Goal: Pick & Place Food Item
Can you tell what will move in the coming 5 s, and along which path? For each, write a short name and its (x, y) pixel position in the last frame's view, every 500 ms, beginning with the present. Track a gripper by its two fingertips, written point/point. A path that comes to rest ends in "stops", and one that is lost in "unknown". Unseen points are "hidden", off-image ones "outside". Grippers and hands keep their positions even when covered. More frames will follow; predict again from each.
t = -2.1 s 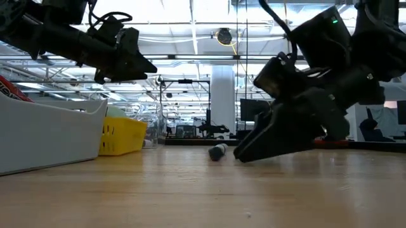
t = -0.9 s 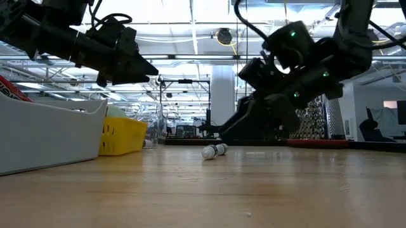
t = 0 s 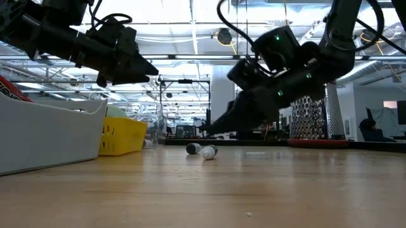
robot's right gripper: (216, 130)/(214, 129) (218, 142)/(208, 139) (221, 161)/(212, 158) (220, 162)/(216, 161) (234, 178)/(226, 173) (251, 191)/(242, 186) (260, 196)/(252, 192) (268, 197)/(259, 193) (264, 183)/(256, 179) (245, 169)/(239, 166) (234, 162)/(231, 159)

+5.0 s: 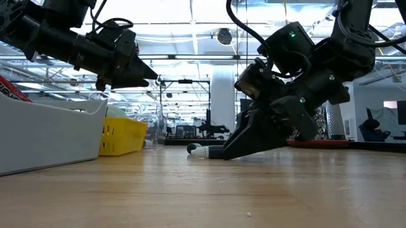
small black bottle with white cap: (210, 152) (210, 152) (210, 136) (212, 87) (214, 79) (210, 70) (207, 68) (201, 57) (173, 59) (136, 74) (133, 105)
robot's left gripper: (150, 84)/(158, 77) (150, 84)/(158, 77) (150, 84)/(158, 76) (158, 75)/(162, 62) (196, 65)/(199, 60) (202, 71)/(207, 67) (206, 67)/(210, 62) (206, 63)/(208, 62) (179, 62)/(181, 60) (137, 81)/(139, 80) (130, 90)/(139, 84)
robot's right gripper: (234, 162)/(231, 159) (231, 158)/(228, 155) (228, 152)/(226, 151) (224, 91)/(223, 91) (226, 83)/(225, 84) (222, 74)/(221, 75) (221, 70)/(220, 71) (222, 70)/(221, 72) (234, 66)/(231, 70) (252, 49)/(249, 54) (251, 56)/(248, 60)

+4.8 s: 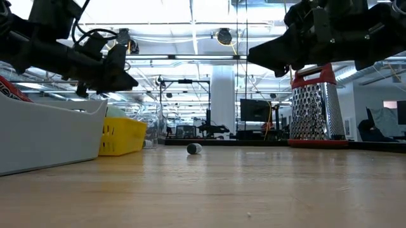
small black bottle with white cap: (126, 80) (145, 144) stops
small black bottle with white cap: (194, 149) (194, 149) (194, 149) (225, 150) (255, 152) (275, 153) (289, 154) (298, 155) (267, 118) (240, 85) (237, 80)
robot's left gripper: (134, 87)/(139, 84) (130, 89)/(143, 79) (135, 90)/(147, 77) (135, 90)/(147, 78) (135, 91)/(146, 79) (135, 92)/(147, 79) (135, 92)/(147, 78) (135, 92)/(147, 79) (138, 89)/(149, 75) (179, 70)/(186, 57) (228, 74)/(238, 65)
robot's right gripper: (252, 52)/(249, 57) (241, 67)/(239, 71) (202, 115)/(202, 117) (198, 143)/(196, 142) (228, 133)/(224, 132) (288, 141)/(275, 141) (316, 162)/(298, 160) (314, 164)/(303, 162) (274, 127)/(270, 125) (239, 85)/(238, 84) (239, 84)/(238, 83)

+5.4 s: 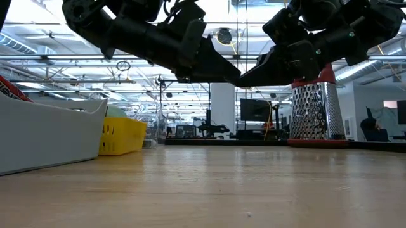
small black bottle with white cap: (237, 80) (234, 77) (230, 74) (208, 73) (160, 76) (133, 86) (139, 108) (144, 129) (145, 134) stops
robot's left gripper: (230, 79)/(239, 73) (232, 79)/(236, 76) (232, 79)/(235, 78) (221, 54)/(223, 53) (163, 58)/(164, 57) (135, 84)/(138, 82) (134, 87)/(138, 85) (133, 89)/(139, 85) (138, 62)/(140, 56) (117, 53)/(113, 44) (103, 51)/(96, 43)
robot's right gripper: (239, 84)/(238, 84) (239, 82)/(238, 82) (239, 82)/(238, 82) (246, 80)/(243, 82) (259, 64)/(256, 66) (259, 61)/(256, 64) (259, 62)/(257, 65) (259, 61)/(256, 64) (262, 54)/(262, 57) (275, 49)/(274, 50) (287, 56)/(287, 57)

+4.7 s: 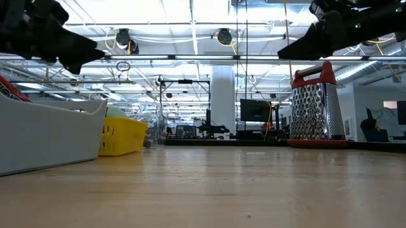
robot's left gripper: (106, 54)/(99, 45) (104, 41)/(96, 32) (102, 52)/(92, 42) (102, 55)/(91, 46) stops
robot's right gripper: (280, 51)/(279, 53) (291, 63)/(290, 64) (303, 49)/(301, 52) (318, 47)/(315, 51) (317, 65)/(313, 69) (317, 75)/(313, 80) stops

